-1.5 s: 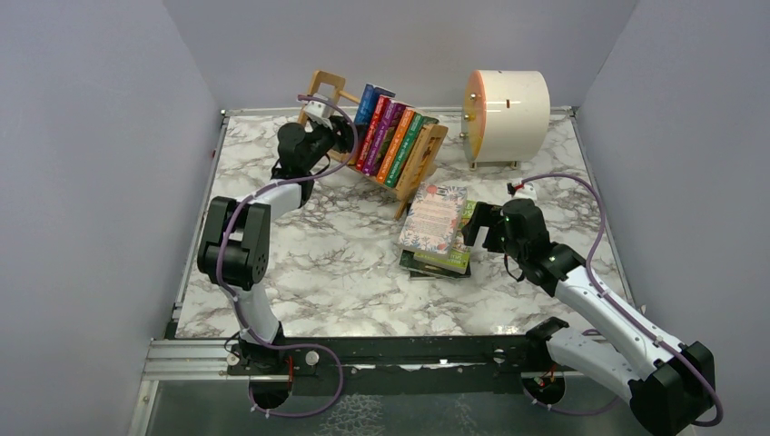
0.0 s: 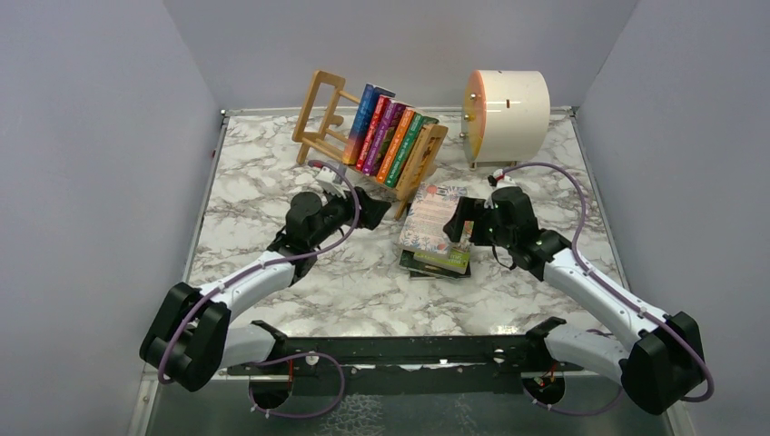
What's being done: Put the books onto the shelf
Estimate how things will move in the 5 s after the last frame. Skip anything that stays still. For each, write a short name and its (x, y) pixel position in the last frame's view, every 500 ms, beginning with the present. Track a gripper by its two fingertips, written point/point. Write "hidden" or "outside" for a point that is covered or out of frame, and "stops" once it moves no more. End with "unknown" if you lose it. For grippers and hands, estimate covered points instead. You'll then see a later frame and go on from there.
robot's left gripper: (369, 195)/(390, 202) (385, 219)/(406, 225) (390, 224)/(411, 227) (399, 223)/(418, 225) (406, 227)/(424, 228) (412, 227)/(428, 229) (416, 228)/(432, 229) (417, 228)/(432, 228) (420, 228)/(433, 229) (428, 228)/(434, 228) (433, 226)/(436, 226)
robot's right gripper: (445, 227)/(477, 229) (442, 228)/(473, 230) (441, 229)/(471, 231) (440, 228)/(470, 229) (438, 228)/(466, 229) (436, 228)/(462, 229) (434, 229)/(458, 230) (434, 228)/(458, 229) (436, 228)/(460, 229) stops

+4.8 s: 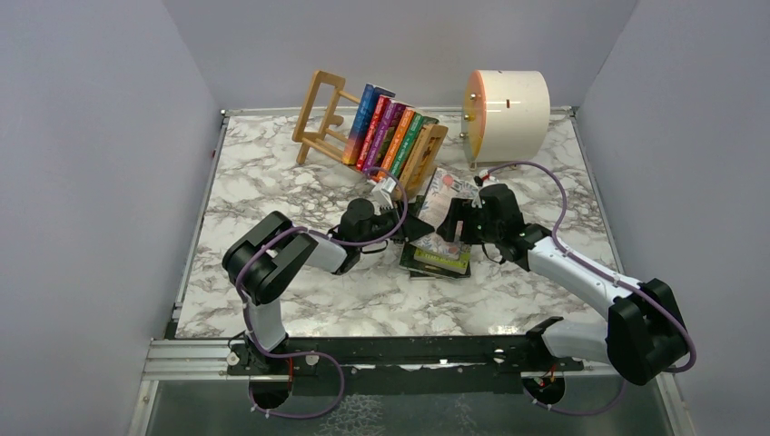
pink floral book: (443, 212) (450, 190) (419, 119) (345, 50) (336, 89) (348, 107) (349, 113) (350, 117) stops
robot's left gripper: (431, 227)/(434, 227) (433, 220)/(436, 222) (422, 137)/(427, 140) (327, 67)/(334, 70) (322, 106)/(328, 109) (332, 118)/(337, 121) (335, 125)/(340, 127) (336, 130)/(341, 132) stops
robot's right gripper: (438, 230)/(462, 231) (447, 221)/(473, 225) (451, 224)/(478, 228) (451, 227)/(478, 231) stops

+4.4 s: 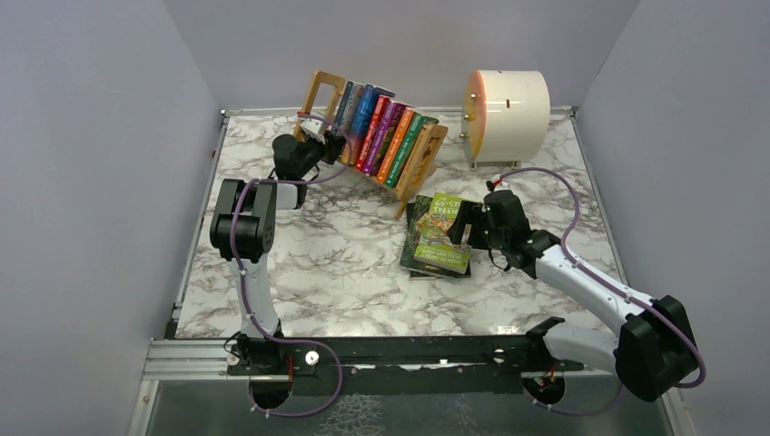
robot's left gripper: (339, 133)/(344, 135) (340, 133)/(345, 136) (344, 135)/(350, 139) (338, 135)/(352, 143) (320, 117)/(337, 123) (299, 105)/(320, 108) (383, 176)/(400, 183) (409, 224)/(426, 231) (411, 231)/(429, 237) (415, 232)/(432, 238) (405, 235)/(423, 241)
robot's right gripper: (449, 231)/(476, 235) (449, 231)/(476, 235) (449, 232)/(476, 235) (449, 232)/(476, 236) (450, 231)/(476, 235) (454, 234)/(481, 239) (454, 234)/(482, 240) (454, 234)/(481, 240) (450, 237)/(475, 242) (448, 241)/(466, 244) (443, 245)/(459, 246)

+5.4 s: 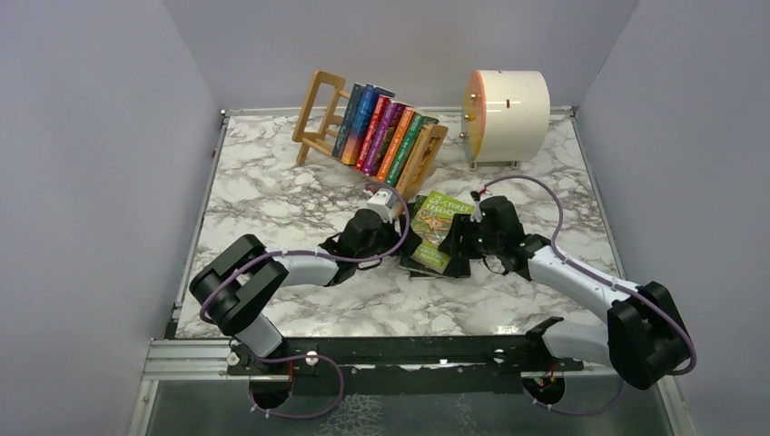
lime green paperback: (438, 231) (434, 230) (431, 229) (430, 229) (428, 226) (431, 225) (449, 206) (395, 128) (346, 67) (317, 63) (327, 84)
robot's left gripper: (401, 234)/(420, 238) (396, 232)/(415, 234) (402, 237)/(418, 238) (402, 236)/(412, 236) (405, 231)/(409, 231) (408, 230)/(412, 230) (420, 206)/(424, 208) (413, 137)/(419, 141) (319, 81)/(327, 82) (297, 85)/(303, 86) (307, 101)/(313, 102)
robot's right gripper: (439, 248)/(455, 248) (435, 250)/(450, 250) (430, 252)/(445, 250) (427, 253)/(442, 250) (426, 254)/(440, 251) (429, 253)/(446, 250) (454, 224)/(480, 226) (460, 228)/(488, 231) (459, 231)/(487, 233) (458, 234)/(486, 236) (457, 237)/(485, 239)

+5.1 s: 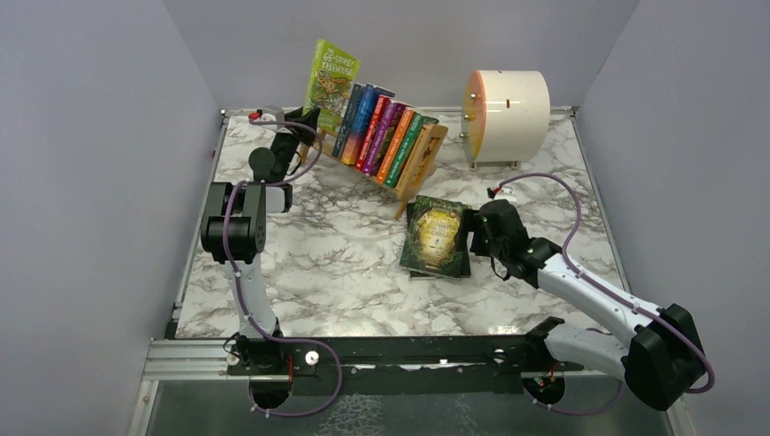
lime green paperback: (330, 88) (334, 106) (335, 108) (336, 109) (337, 109) (338, 111) (340, 114) (343, 115) (344, 117) stops
robot's left gripper: (309, 104)/(314, 105) (314, 117)/(319, 118) (316, 123)/(321, 124) (317, 120)/(322, 121) (319, 120)/(324, 121) (320, 120)/(329, 122) (322, 117)/(327, 118) (328, 117)/(333, 120) (336, 124)/(340, 127) stops

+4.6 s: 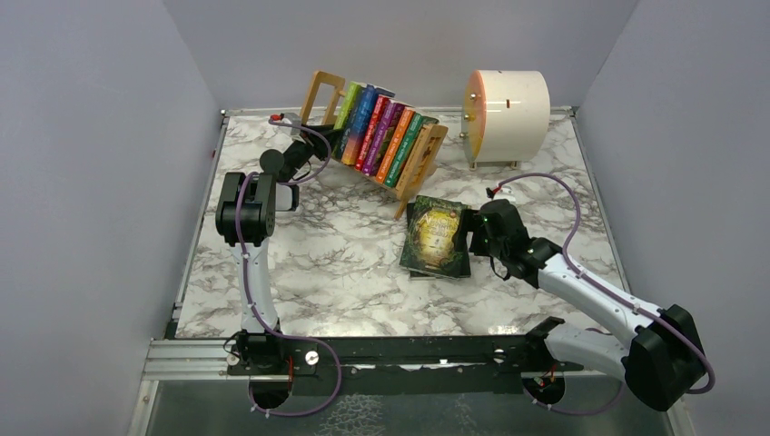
robot's left gripper: (337, 126)/(341, 129) (337, 132)/(343, 136) (337, 136)/(345, 141) (330, 129)/(342, 137) (308, 116)/(323, 120) (281, 85)/(303, 87) (290, 100)/(311, 102) (294, 104)/(312, 106) (299, 103)/(309, 104) (302, 106)/(308, 107) (297, 116)/(303, 117)

